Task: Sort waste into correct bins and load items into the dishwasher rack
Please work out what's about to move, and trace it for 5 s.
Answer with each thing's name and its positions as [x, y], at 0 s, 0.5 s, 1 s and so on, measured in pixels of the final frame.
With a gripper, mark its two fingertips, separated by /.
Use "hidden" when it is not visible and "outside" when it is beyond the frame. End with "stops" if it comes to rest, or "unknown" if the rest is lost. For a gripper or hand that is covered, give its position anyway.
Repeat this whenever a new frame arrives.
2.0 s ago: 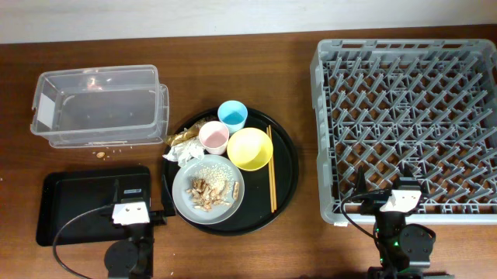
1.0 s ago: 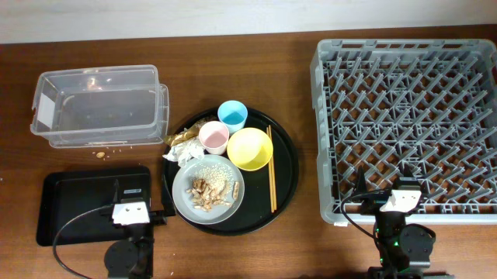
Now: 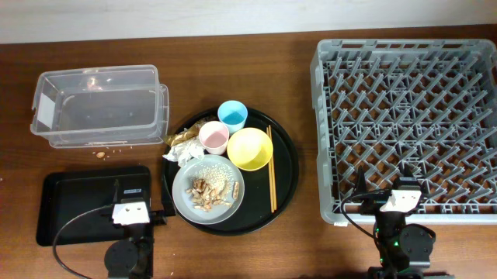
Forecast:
robot's left gripper: [119, 181]/[163, 177] [145, 175]/[186, 181] [185, 177]/[218, 212] [191, 169]/[221, 199] [172, 147]/[207, 164] [86, 173]/[126, 154] [101, 170]/[142, 155] [86, 182]/[125, 158] [89, 188]/[128, 163] [95, 204]/[133, 179] [95, 205]/[134, 180]
robot's right gripper: [362, 167]/[404, 168] [362, 167]/[404, 168] [362, 167]/[404, 168] [362, 167]/[404, 168] [362, 167]/[404, 168] [362, 167]/[404, 168] [322, 194]/[330, 181] [334, 172]/[346, 172] [274, 155]/[308, 152] [248, 153]/[285, 150] [252, 151]/[288, 156]

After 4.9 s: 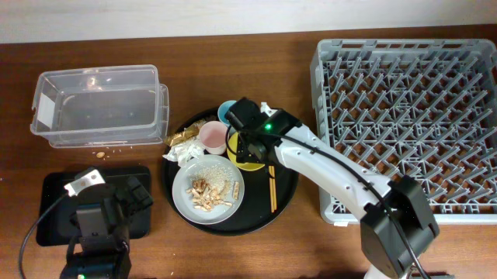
yellow bowl: [249, 149] [249, 149] [249, 149] [249, 149] [248, 153] [256, 157] [298, 125] [373, 115] [397, 121] stops
blue cup: [232, 117] [232, 117] [232, 117] [232, 117] [232, 117] [241, 118] stops
robot's right gripper: [251, 152]/[287, 155] [256, 157]/[291, 162] [260, 156]/[284, 160] [264, 161]/[276, 163] [270, 159]/[271, 159] [279, 162]/[279, 162] [306, 134]/[306, 134] [425, 124]/[425, 125] [406, 124]/[425, 144] [363, 100]/[395, 109] [364, 115]/[378, 119]

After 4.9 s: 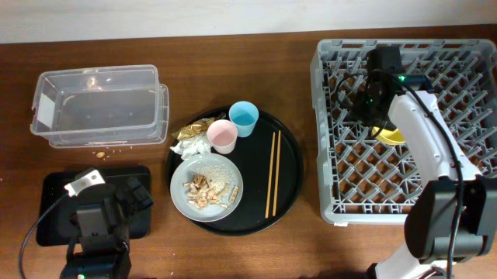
yellow bowl: [395, 122] [399, 124] [434, 106] [420, 101] [406, 95] [403, 99] [407, 109] [412, 119] [415, 125] stops
robot's right gripper: [359, 114]/[380, 120] [375, 113]/[375, 113] [423, 88]/[423, 88] [410, 78]/[410, 78] [401, 82]/[401, 82] [415, 94]/[416, 99] [459, 91]/[472, 109] [411, 99]/[412, 100] [432, 125]/[432, 125] [404, 86]/[424, 99] [299, 135]/[316, 136]

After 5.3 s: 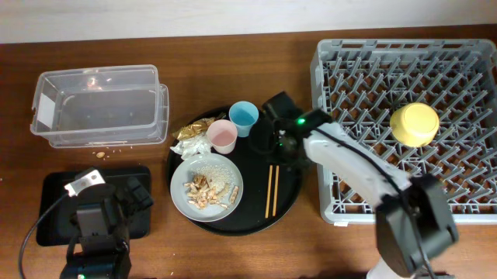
wooden chopstick: [276, 174] [276, 174] [277, 182] [299, 159] [322, 126] [332, 115] stops
wooden chopstick: [270, 175] [258, 174] [251, 173] stops
robot's right gripper: [274, 159]/[289, 160] [277, 165]/[289, 167] [281, 164]/[283, 165] [341, 84]/[341, 84] [337, 77]/[347, 77] [315, 98]/[336, 101] [251, 143]/[271, 147] [252, 154]/[269, 160] [249, 159]/[266, 165] [254, 162]/[266, 166] [249, 159]/[262, 163]

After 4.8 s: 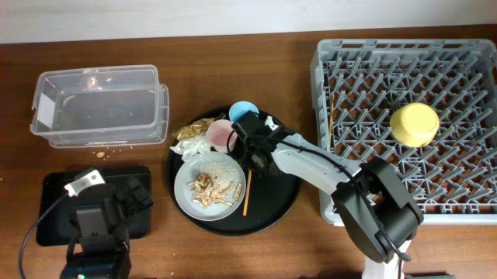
wooden chopstick: [250, 173] [250, 173] [259, 174] [262, 174] [274, 166] [334, 121] [341, 106] [332, 119] hidden [332, 119] [332, 119]
robot's right gripper: [253, 161]/[265, 164] [251, 160]/[264, 163] [253, 161]/[264, 163] [262, 166]/[269, 167] [274, 165]/[274, 165] [341, 98]/[341, 98] [343, 91]/[344, 91] [323, 103]/[346, 105] [250, 107]/[279, 105] [228, 99]/[257, 98] [219, 100]/[240, 103]

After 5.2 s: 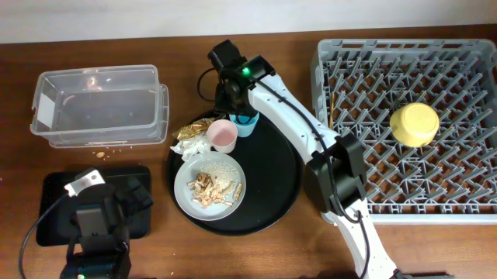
blue cup: [244, 119] [244, 119] [277, 100] [317, 81] [370, 63] [365, 68] [364, 79] [364, 81] [376, 89] [381, 100] [381, 100]
robot's right gripper: [222, 107]/[241, 109] [229, 109]/[238, 111] [236, 111]/[237, 111] [315, 64]/[316, 64] [377, 45]/[377, 45] [363, 57]/[363, 57] [369, 67]/[369, 68] [369, 70]/[370, 74] [393, 81]/[400, 92] [406, 62]/[419, 72] [270, 85]/[289, 85]

